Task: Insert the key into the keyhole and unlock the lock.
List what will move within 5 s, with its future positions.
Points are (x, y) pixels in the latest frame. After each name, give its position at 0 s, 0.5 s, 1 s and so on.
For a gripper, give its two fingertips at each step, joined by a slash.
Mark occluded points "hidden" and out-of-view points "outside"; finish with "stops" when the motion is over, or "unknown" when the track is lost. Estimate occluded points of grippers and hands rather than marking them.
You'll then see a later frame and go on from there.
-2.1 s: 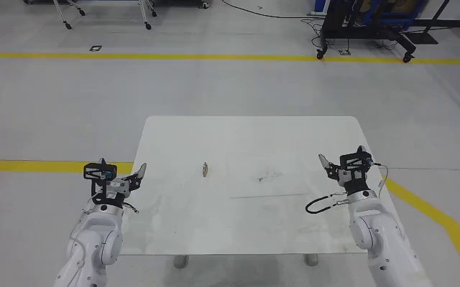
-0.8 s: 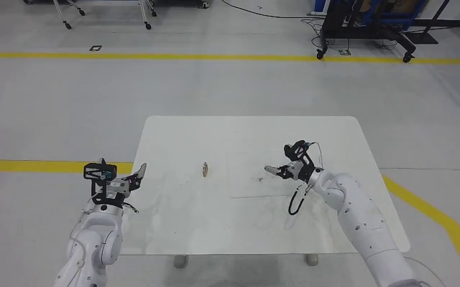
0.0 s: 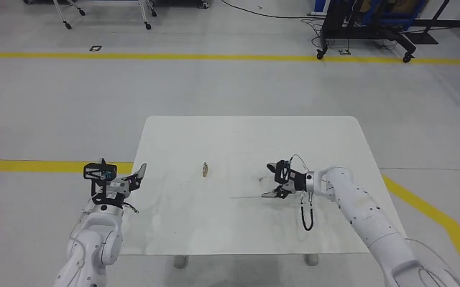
small silver key: (261, 179) (261, 179) (260, 178) (261, 177) (261, 177) (261, 177) (261, 177) (263, 174) (266, 170) (269, 166) (268, 164)
robot's left gripper: (104, 160)/(149, 165) (104, 160)/(149, 165) (104, 160)/(149, 165) (104, 160)/(149, 165) (114, 153)/(160, 163) (133, 148)/(176, 165) (213, 134)/(236, 169) (235, 146)/(249, 181) (233, 152)/(248, 185) (230, 141)/(251, 173) (224, 137)/(251, 165)
robot's right gripper: (263, 199)/(269, 165) (258, 185)/(260, 172) (257, 177)/(257, 176) (258, 175)/(258, 174) (258, 175)/(258, 174) (258, 175)/(258, 174) (258, 175)/(258, 174) (258, 175)/(258, 174) (258, 175)/(258, 174) (267, 162)/(268, 162) (269, 161)/(269, 161)

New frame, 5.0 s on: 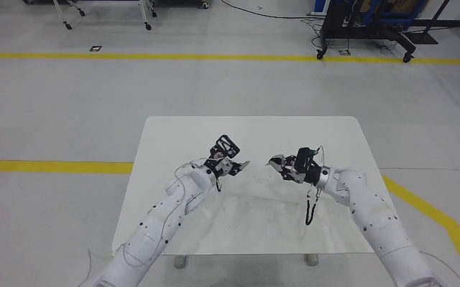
small silver key: (268, 164) (259, 154) (249, 156) (245, 155) (241, 155) (238, 156) (238, 158) (239, 160) (241, 165) (244, 169) (245, 169)
robot's left gripper: (224, 137)/(251, 165) (201, 135)/(212, 159) (217, 142)/(216, 157) (229, 152)/(226, 159) (235, 153)/(234, 158) (235, 153)/(235, 156) (235, 154)/(235, 154) (234, 156)/(234, 156) (243, 169)/(243, 169) stops
robot's right gripper: (269, 161)/(269, 161) (263, 149)/(263, 148) (254, 150)/(254, 150) (247, 146)/(247, 146) (241, 149)/(241, 149) (239, 150)/(239, 150) (239, 151)/(239, 151) (250, 153)/(241, 151) (254, 176)/(254, 160) (244, 173)/(244, 170) (246, 170)/(246, 169)

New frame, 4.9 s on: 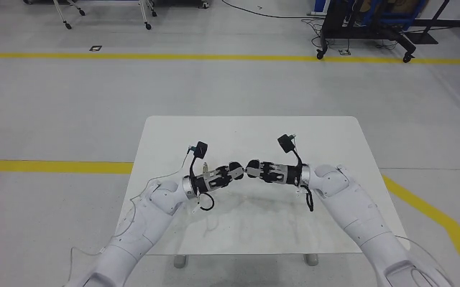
brass padlock: (205, 170) (205, 170) (205, 170) (205, 170) (205, 170) (205, 170) (208, 170) (211, 170) (212, 165) (219, 159) (228, 161)
small silver key: (245, 169) (246, 169) (260, 156) (266, 151) (266, 151) (266, 151) (266, 151) (266, 151) (266, 151) (263, 151) (257, 151)
robot's left gripper: (244, 169)/(244, 169) (241, 164)/(243, 170) (213, 144)/(219, 165) (193, 147)/(220, 169) (197, 161)/(218, 174) (199, 161)/(211, 167) (207, 167)/(207, 167) (211, 165)/(211, 165) (214, 159)/(214, 159) (214, 156)/(214, 156) (233, 158)/(233, 158)
robot's right gripper: (246, 171)/(246, 168) (247, 169)/(247, 168) (270, 151)/(270, 151) (270, 151)/(270, 151) (270, 151)/(270, 151) (270, 151)/(270, 151) (270, 151)/(270, 151) (270, 151)/(270, 151) (270, 151)/(270, 151) (270, 151)/(270, 151) (258, 150)/(258, 150)

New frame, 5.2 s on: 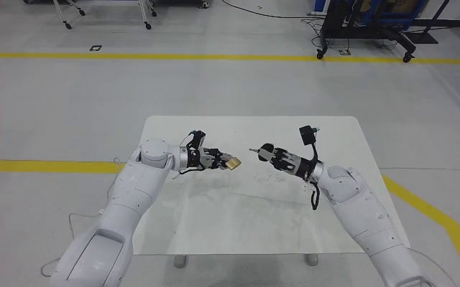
small silver key: (254, 151) (252, 155) (250, 150) (247, 146) (246, 147) (245, 149) (248, 153) (244, 167) (242, 176) stops
robot's left gripper: (233, 158)/(233, 158) (233, 154)/(233, 154) (234, 156)/(234, 156) (237, 157)/(237, 157) (238, 158)/(238, 158) (237, 157)/(237, 156) (239, 162)/(239, 161) (239, 162)/(239, 161) (241, 164)/(241, 163) stops
robot's right gripper: (258, 150)/(258, 150) (255, 155)/(255, 155) (256, 156)/(256, 156) (251, 146)/(251, 146) (243, 152)/(243, 152) (246, 151)/(246, 151) (253, 149)/(253, 149) (246, 169)/(246, 169) (242, 176)/(242, 176) stops

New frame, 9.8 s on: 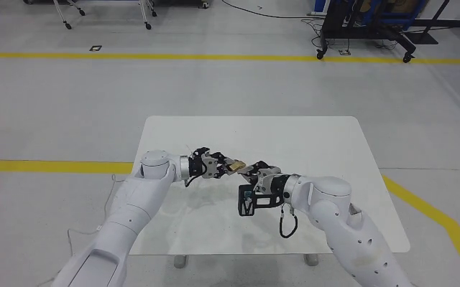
brass padlock: (235, 166) (236, 166) (236, 166) (236, 167) (235, 167) (234, 165) (234, 164) (234, 163) (234, 160) (231, 155) (229, 150)
small silver key: (240, 170) (241, 171) (240, 172) (241, 173) (240, 172) (239, 171) (239, 170) (239, 170) (238, 168) (235, 163) (232, 157)
robot's left gripper: (239, 162)/(239, 162) (241, 162)/(241, 162) (241, 164)/(241, 163) (241, 164)/(241, 164) (241, 165)/(241, 165) (240, 162)/(240, 162) (237, 152)/(237, 151) (238, 154)/(238, 153) (239, 155)/(239, 155) (234, 149)/(234, 149) (228, 138)/(228, 137)
robot's right gripper: (240, 169)/(240, 169) (241, 171)/(241, 171) (240, 172)/(240, 172) (241, 174)/(241, 174) (239, 173)/(239, 172) (243, 188)/(243, 149) (237, 199)/(240, 158) (236, 182)/(236, 181) (235, 175)/(235, 175) (234, 192)/(237, 158) (230, 183)/(240, 148)

